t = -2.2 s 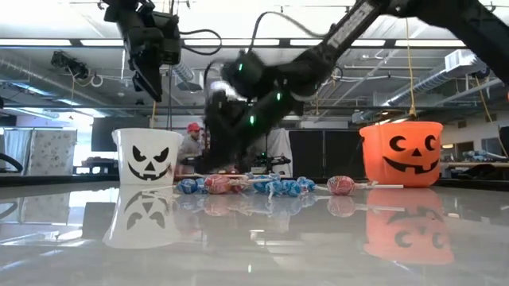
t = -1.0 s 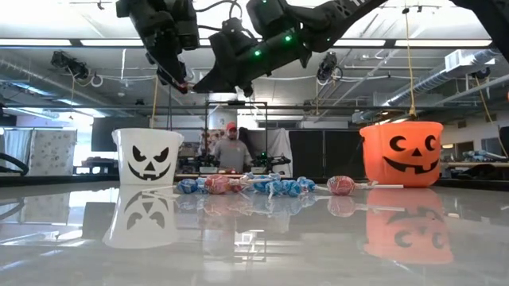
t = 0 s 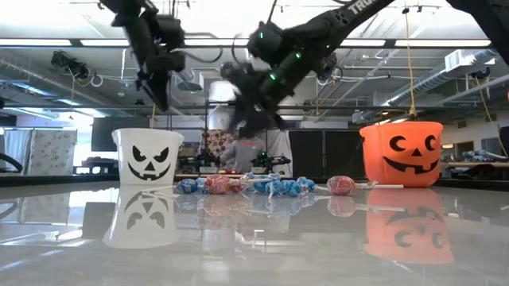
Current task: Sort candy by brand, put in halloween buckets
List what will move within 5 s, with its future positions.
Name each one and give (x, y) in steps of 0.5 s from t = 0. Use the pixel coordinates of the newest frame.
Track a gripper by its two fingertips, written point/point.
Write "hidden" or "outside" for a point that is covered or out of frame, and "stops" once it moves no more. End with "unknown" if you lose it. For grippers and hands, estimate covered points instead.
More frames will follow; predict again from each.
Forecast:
small blue lollipop: (311, 186) (311, 186) (311, 186) (311, 186) (310, 186) (273, 148) (235, 95) (222, 71) (212, 73) (190, 97) hidden
robot's left gripper: (165, 110)/(167, 109) (144, 133)/(146, 133) (158, 147)/(161, 146) (148, 155)/(153, 154) (149, 124)/(156, 123) (180, 100)/(181, 92) (212, 82)/(209, 71) (224, 70)/(222, 57) (223, 69)/(222, 63) (193, 102)/(196, 100) (147, 142)/(151, 142)
robot's right gripper: (224, 128)/(234, 136) (258, 151)/(267, 158) (294, 153)/(303, 158) (305, 172)/(314, 176) (317, 192)/(326, 194) (290, 169)/(290, 169) (235, 93)/(235, 93) (222, 73)/(222, 73) (220, 69)/(220, 69) (239, 92)/(248, 97) (261, 109)/(270, 114)

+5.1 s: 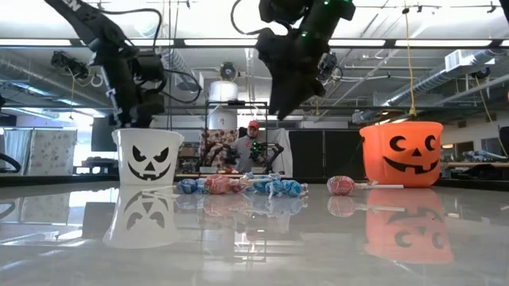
white halloween bucket: (148, 156) (142, 156) (142, 156) (142, 156) (142, 156) (142, 156) (142, 156) (142, 156) (142, 156) (142, 156) (132, 156)
large red lollipop: (344, 186) (344, 186) (344, 186) (335, 187) (273, 115) (245, 75) (239, 68) (239, 69) (177, 103) (143, 123) hidden
robot's left gripper: (143, 149)/(147, 149) (144, 145)/(154, 145) (164, 112)/(173, 110) (191, 103)/(196, 96) (217, 83)/(219, 65) (236, 73)/(234, 54) (245, 77)/(245, 60) (243, 75)/(244, 67) (181, 109)/(185, 106) (144, 125)/(149, 124) (123, 154)/(130, 154)
robot's right gripper: (270, 113)/(279, 118) (326, 153)/(330, 160) (368, 186)/(372, 184) (354, 202)/(354, 202) (277, 124)/(278, 124) (247, 81)/(247, 82) (243, 75)/(243, 76) (242, 75)/(244, 77) (260, 107)/(272, 117) (270, 127)/(283, 136) (270, 127)/(283, 138)

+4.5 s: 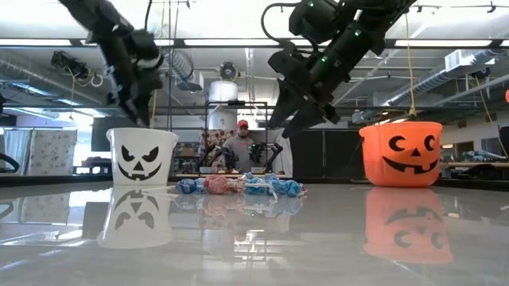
white halloween bucket: (142, 156) (132, 156) (128, 156) stops
small blue lollipop: (293, 188) (293, 188) (293, 188) (292, 188) (291, 188) (271, 151) (251, 113) (235, 83) hidden hidden hidden
small pink lollipop: (301, 189) (301, 189) (301, 189) (301, 189) (299, 189) (278, 150) (257, 112) (240, 81) (237, 87) (181, 106) hidden
robot's left gripper: (144, 125)/(149, 124) (123, 154)/(130, 154) (129, 139)/(141, 138) (162, 103)/(168, 96) (190, 86)/(196, 76) (199, 94)/(204, 84) (238, 92)/(243, 74) (247, 82)/(251, 68) (248, 77)/(248, 77) (184, 104)/(184, 104) (146, 134)/(146, 134)
robot's right gripper: (270, 127)/(283, 136) (270, 127)/(283, 138) (268, 124)/(282, 137) (301, 152)/(303, 159) (297, 188)/(299, 192) (297, 189)/(297, 189) (254, 101)/(254, 101) (247, 85)/(247, 85) (245, 84)/(247, 85) (257, 99)/(262, 103) (259, 104)/(267, 108)

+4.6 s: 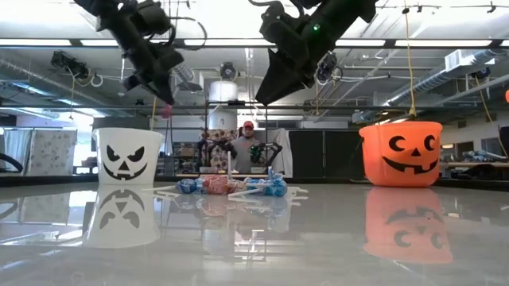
small blue lollipop: (278, 180) (278, 180) (278, 180) (275, 174) (259, 143) (243, 113) (229, 74) (226, 60) (225, 57) (199, 72) (155, 99)
robot's left gripper: (175, 104)/(175, 104) (145, 138)/(146, 138) (131, 153)/(134, 153) (152, 108)/(162, 104) (170, 97)/(178, 90) (199, 92)/(204, 76) (215, 66)/(214, 47) (229, 67)/(226, 43) (231, 58)/(230, 46) (214, 67)/(215, 62) (157, 104)/(161, 102)
robot's right gripper: (258, 100)/(264, 104) (259, 104)/(267, 109) (268, 130)/(277, 136) (283, 173)/(291, 180) (282, 196)/(289, 198) (269, 155)/(269, 155) (234, 82)/(234, 82) (226, 63)/(226, 63) (224, 57)/(224, 57) (227, 86)/(235, 97) (210, 150)/(225, 160)

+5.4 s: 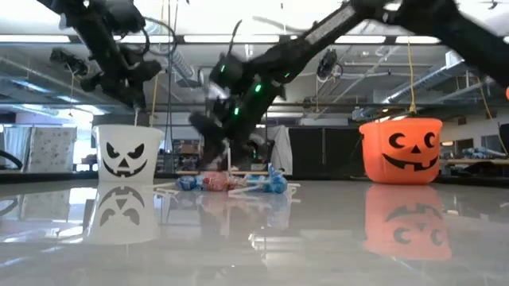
small blue lollipop: (201, 182) (201, 184) (201, 184) (201, 184) hidden hidden hidden hidden hidden (186, 65) (170, 88)
robot's left gripper: (137, 111)/(146, 110) (130, 125)/(145, 124) (136, 124)/(149, 122) (137, 124)/(149, 123) (142, 126)/(152, 123) (175, 104)/(181, 94) (192, 81)/(195, 68) (190, 63)/(190, 50) (186, 75)/(190, 62) (190, 66)/(192, 56) (188, 70)/(189, 67)
robot's right gripper: (201, 166)/(217, 172) (198, 165)/(216, 171) (196, 168)/(214, 176) (195, 185)/(207, 191) (200, 178)/(200, 178) (188, 97)/(189, 97) (191, 81)/(191, 81) (194, 87)/(194, 87) (192, 77)/(192, 77) (188, 71)/(189, 71) (185, 74)/(188, 75)

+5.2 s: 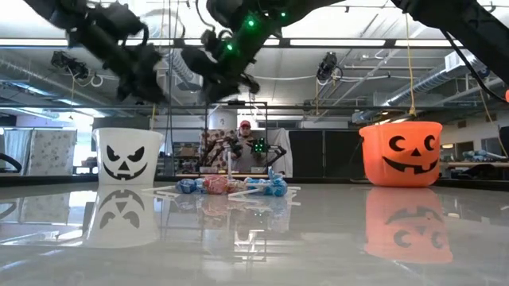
small blue lollipop: hidden hidden hidden (233, 181) (221, 157) (202, 117) (196, 88) (193, 63) (192, 48) (194, 50) (196, 51)
robot's left gripper: (168, 102)/(171, 99) (129, 150)/(134, 149) (134, 142)/(144, 140) (143, 118)/(151, 114) (153, 114)/(160, 108) (184, 86)/(185, 75) (199, 77)/(204, 58) (207, 61)/(204, 41) (208, 55)/(206, 41) (203, 55)/(201, 46) (202, 58)/(201, 52)
robot's right gripper: (198, 99)/(205, 101) (211, 118)/(220, 123) (246, 151)/(255, 157) (235, 177)/(236, 176) (237, 189)/(235, 188) (210, 136)/(210, 137) (208, 71)/(208, 71) (200, 57)/(200, 57) (204, 50)/(204, 50) (204, 49)/(204, 49) (204, 51)/(207, 55)

